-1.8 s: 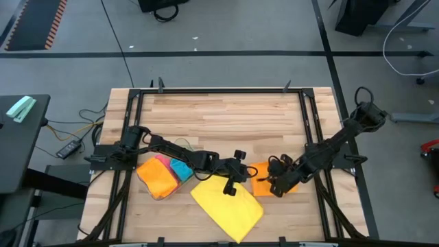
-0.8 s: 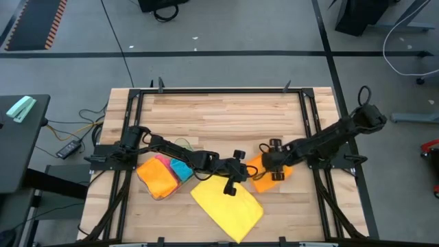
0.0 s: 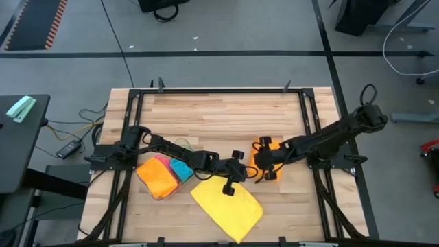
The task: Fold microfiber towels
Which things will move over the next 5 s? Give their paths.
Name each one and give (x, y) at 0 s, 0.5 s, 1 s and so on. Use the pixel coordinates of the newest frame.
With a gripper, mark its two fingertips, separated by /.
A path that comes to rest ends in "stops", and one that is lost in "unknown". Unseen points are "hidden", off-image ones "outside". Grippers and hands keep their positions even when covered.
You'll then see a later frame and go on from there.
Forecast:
orange microfiber towel: (266, 161) (267, 159) (267, 159) (267, 159) (267, 159) (267, 161) (267, 162) (267, 173) (267, 177) (268, 175) (268, 173)
robot's left gripper: (247, 175)/(247, 176) (246, 175)/(246, 176) (245, 175)/(245, 176) (244, 175)/(244, 176) (245, 175)/(245, 176) (245, 175)/(244, 176) (245, 175)/(245, 176) (256, 174)/(256, 175) (256, 183)/(256, 184) (254, 181)/(254, 182) (253, 179)/(253, 180)
robot's right gripper: (257, 162)/(256, 155) (259, 171)/(260, 164) (260, 172)/(260, 165) (267, 178)/(268, 171) (264, 183)/(264, 176) (262, 180)/(263, 173) (265, 175)/(265, 174) (266, 191)/(266, 191) (269, 192)/(268, 192) (269, 185)/(269, 184) (266, 171)/(266, 171)

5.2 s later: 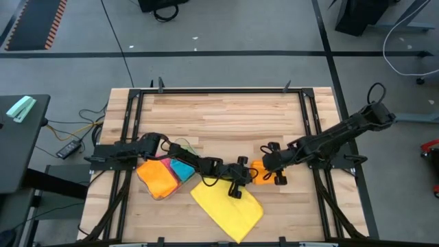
robot's left gripper: (253, 180)/(252, 180) (252, 179)/(252, 180) (252, 180)/(252, 181) (252, 180)/(252, 180) (252, 180)/(252, 180) (252, 180)/(252, 181) (252, 180)/(252, 181) (249, 178)/(249, 179) (247, 165)/(247, 167) (252, 157)/(253, 166) (257, 155)/(260, 168)
robot's right gripper: (266, 168)/(266, 168) (266, 165)/(266, 163) (265, 167)/(264, 160) (260, 173)/(260, 166) (264, 167)/(265, 159) (262, 167)/(263, 158) (265, 166)/(268, 156) (267, 166)/(267, 165) (265, 162)/(265, 161) (266, 164)/(266, 163) (264, 161)/(264, 160)

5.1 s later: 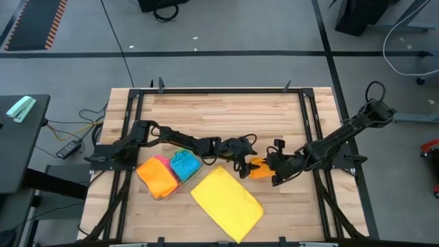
orange microfiber towel: (263, 169) (261, 169) (260, 169) (257, 165) (231, 172) (209, 177) (191, 173) (181, 168) (181, 162) stops
robot's left gripper: (257, 155)/(260, 168) (256, 157)/(258, 167) (256, 163)/(256, 165) (251, 165)/(251, 166) (234, 168)/(233, 168) (202, 178)/(202, 178) (192, 172)/(192, 173) (179, 159)/(179, 159) (184, 155)/(184, 156) (182, 147)/(181, 156) (182, 146)/(183, 156)

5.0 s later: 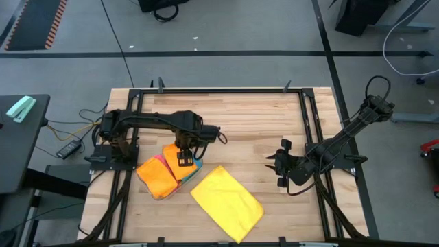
orange microfiber towel: (180, 161) (182, 164) (184, 166) stops
robot's left gripper: (182, 146)/(183, 156) (177, 153)/(177, 160) (181, 159)/(181, 165) (183, 159)/(183, 164) (184, 158)/(184, 163) (201, 157)/(201, 161) (205, 157)/(205, 161) (222, 159)/(222, 163) (229, 163)/(229, 167) (229, 167)/(229, 171) (229, 173)/(229, 177)

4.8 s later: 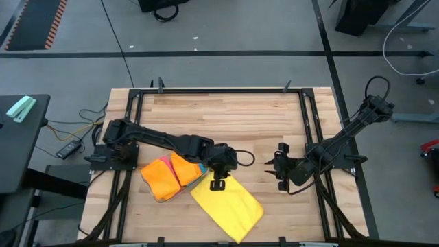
robot's left gripper: (229, 172)/(229, 176) (230, 173)/(229, 177) (230, 173)/(229, 177) (230, 173)/(229, 178) (230, 173)/(229, 177) (230, 174)/(229, 177) (232, 174)/(232, 178) (233, 180)/(232, 184) (232, 178)/(232, 183) (227, 167)/(227, 176) (219, 166)/(219, 173)
robot's right gripper: (265, 171)/(266, 164) (262, 174)/(263, 167) (261, 176)/(261, 169) (261, 176)/(261, 169) (261, 176)/(261, 169) (261, 176)/(261, 169) (261, 176)/(261, 169) (260, 176)/(261, 169) (260, 176)/(260, 170) stops

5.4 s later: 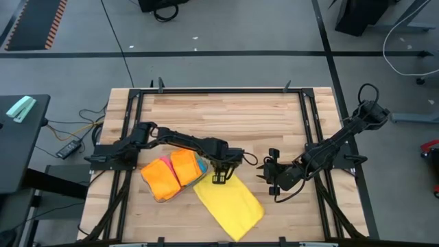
yellow microfiber towel: (228, 203) (238, 193) (243, 183) (244, 178) (244, 178) (244, 178) (244, 178) (245, 181) stops
robot's left gripper: (223, 169)/(223, 169) (242, 159)/(242, 159) (251, 147)/(250, 148) (249, 142)/(245, 151) (244, 162)/(240, 170) (242, 167)/(238, 174) (241, 167)/(238, 174) (241, 173)/(238, 180) (240, 179)/(237, 186) (234, 178)/(232, 185) (232, 200)/(228, 208)
robot's right gripper: (257, 175)/(257, 168) (260, 173)/(260, 166) (263, 172)/(263, 165) (263, 172)/(263, 165) (275, 192)/(271, 187) (274, 200)/(267, 194) (270, 197)/(269, 196) (270, 202)/(270, 201) (270, 205)/(270, 205) (270, 203)/(270, 203) (267, 198)/(267, 198)

